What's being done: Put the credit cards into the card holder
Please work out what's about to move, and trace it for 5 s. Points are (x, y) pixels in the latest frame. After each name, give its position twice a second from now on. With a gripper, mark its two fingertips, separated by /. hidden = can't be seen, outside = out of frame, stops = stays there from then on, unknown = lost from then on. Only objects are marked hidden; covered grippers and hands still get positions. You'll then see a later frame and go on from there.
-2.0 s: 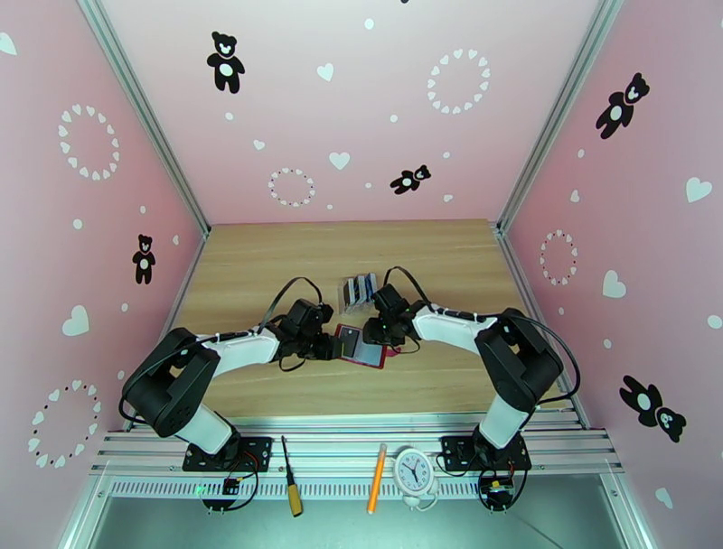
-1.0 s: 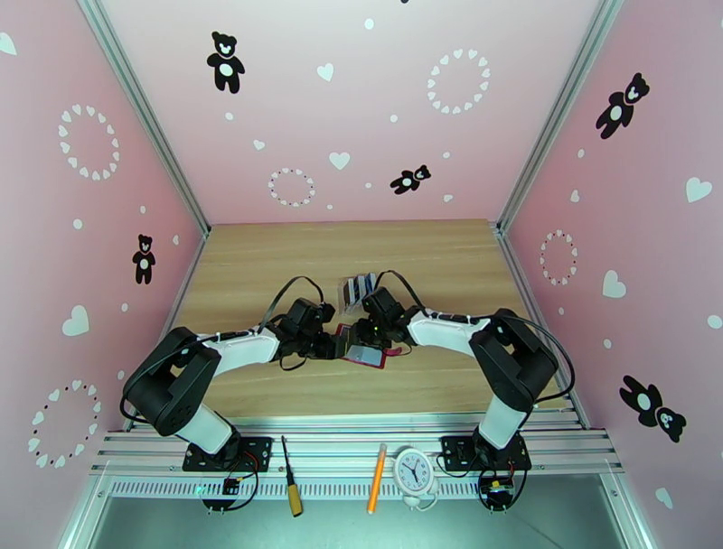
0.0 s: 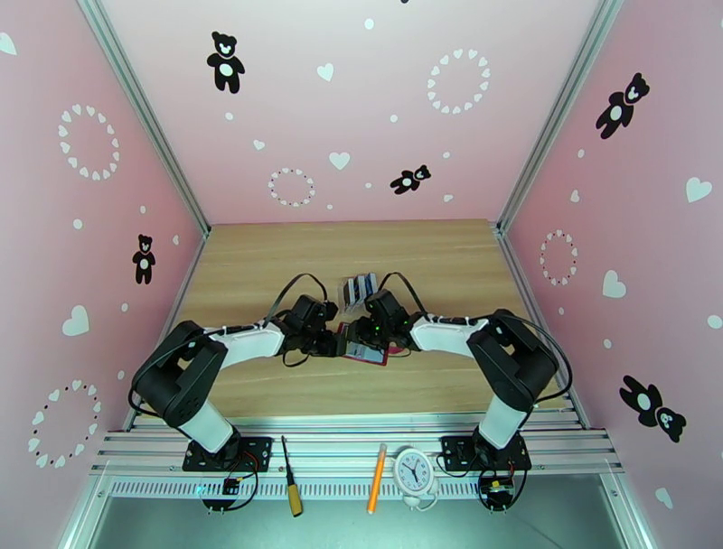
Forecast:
left gripper: (345, 351)/(346, 340) (345, 350)/(346, 339) (342, 351)/(343, 340) (336, 352)/(338, 341) (333, 352)/(335, 342) (331, 352)/(333, 341) (332, 347)/(334, 336) (336, 326)/(337, 315) (341, 299)/(341, 289) stops
right gripper: (348, 338)/(349, 328) (351, 330)/(352, 319) (359, 332)/(361, 322) (354, 341)/(355, 331) (348, 342)/(349, 332) (343, 340)/(344, 329) (344, 333)/(345, 321) (361, 323)/(362, 310) (373, 312)/(373, 298) (373, 299)/(373, 285) (368, 287)/(367, 276)

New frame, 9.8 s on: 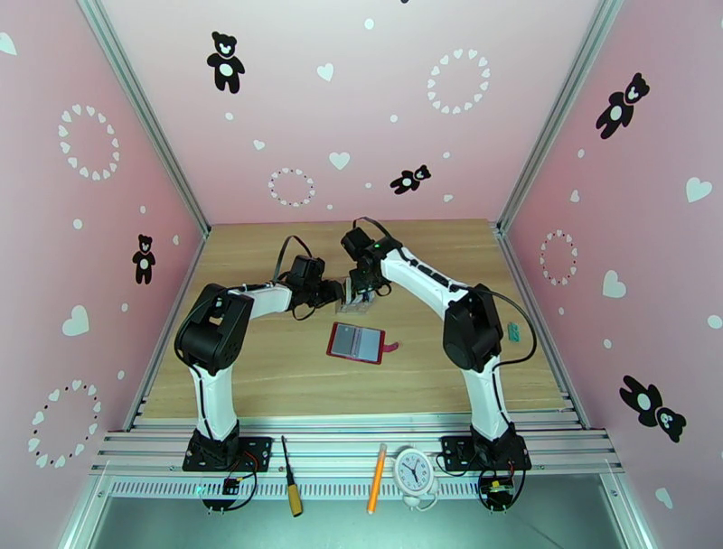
blue credit card: (365, 289) (360, 286) (364, 288) (369, 311) (365, 323) (362, 333) (363, 341) stops
left gripper: (342, 297)/(341, 287) (341, 298)/(340, 288) (340, 299)/(339, 288) (335, 298)/(334, 288) (334, 323)/(335, 312) (334, 340)/(335, 329) (334, 344)/(335, 333) stops
right gripper: (356, 288)/(355, 280) (357, 282)/(356, 278) (364, 285)/(364, 280) (372, 308)/(372, 304) (371, 322)/(371, 317) (369, 333)/(369, 329) (370, 341)/(370, 337) stops

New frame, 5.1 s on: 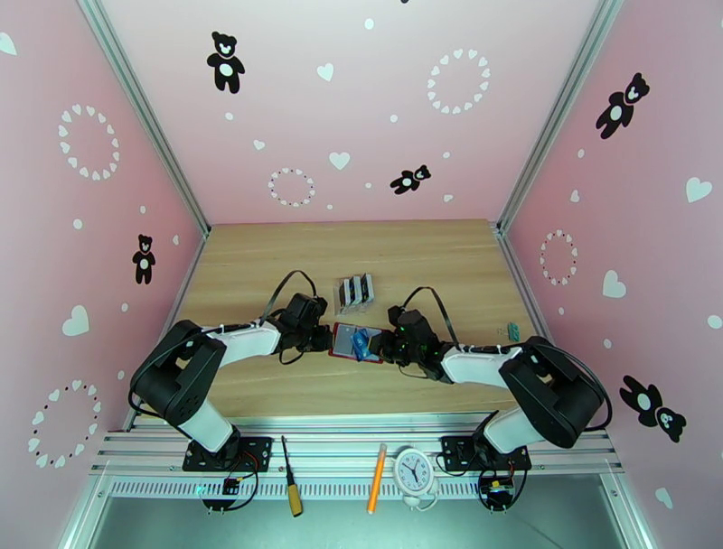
right gripper: (369, 346)/(369, 341) (369, 345)/(369, 340) (367, 343)/(367, 339) (365, 342)/(366, 337) (363, 340)/(363, 334) (361, 339)/(362, 331) (362, 340)/(362, 332) (361, 341)/(361, 332) (357, 341)/(357, 332) (354, 342)/(354, 333) (350, 343)/(350, 333)

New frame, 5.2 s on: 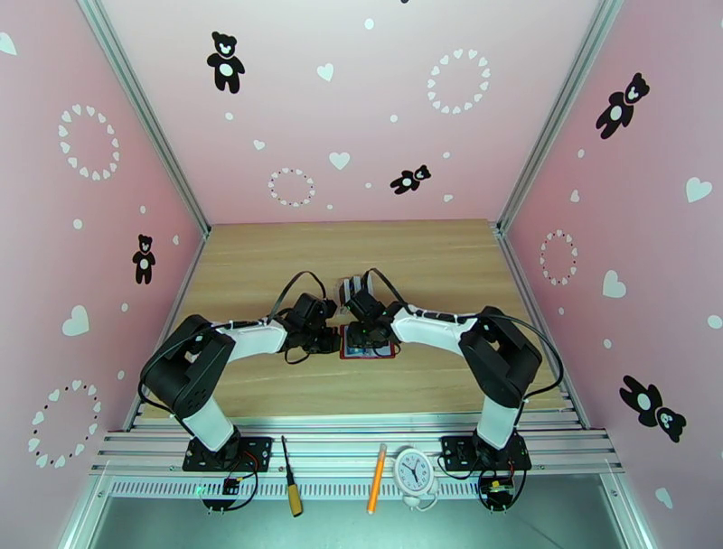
right gripper: (348, 343)/(348, 333) (345, 343)/(345, 333) (345, 343)/(345, 333) (346, 343)/(346, 332) (349, 337)/(349, 327) (360, 332)/(360, 320) (380, 330)/(380, 317) (389, 334)/(389, 322) (388, 335)/(388, 325) (389, 336)/(389, 328) (392, 337)/(392, 332)

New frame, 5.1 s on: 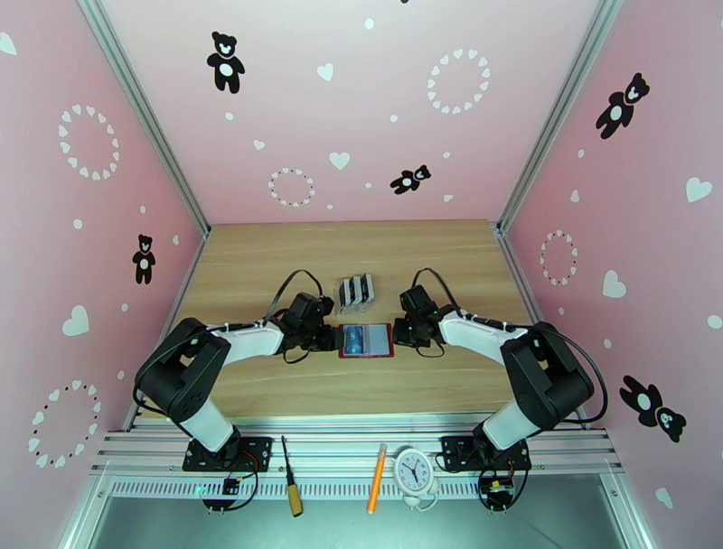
red card holder: (366, 341) (365, 340) (363, 339) (356, 338) (354, 339) (354, 340) stops
left gripper: (342, 345)/(342, 333) (341, 345)/(341, 334) (340, 346)/(340, 335) (340, 346)/(340, 335) (340, 346)/(340, 335) (337, 344)/(337, 334) (332, 341)/(332, 330) (329, 339)/(328, 329) (320, 336)/(318, 325) (314, 334)/(312, 324) (313, 335)/(312, 325)
right gripper: (393, 338)/(393, 333) (392, 334)/(392, 329) (387, 330)/(387, 325) (372, 326)/(372, 321) (362, 327)/(362, 323) (353, 329)/(353, 325) (343, 331)/(343, 327) (333, 335)/(333, 330) (323, 337)/(323, 329) (317, 338)/(317, 327) (315, 338)/(315, 326)

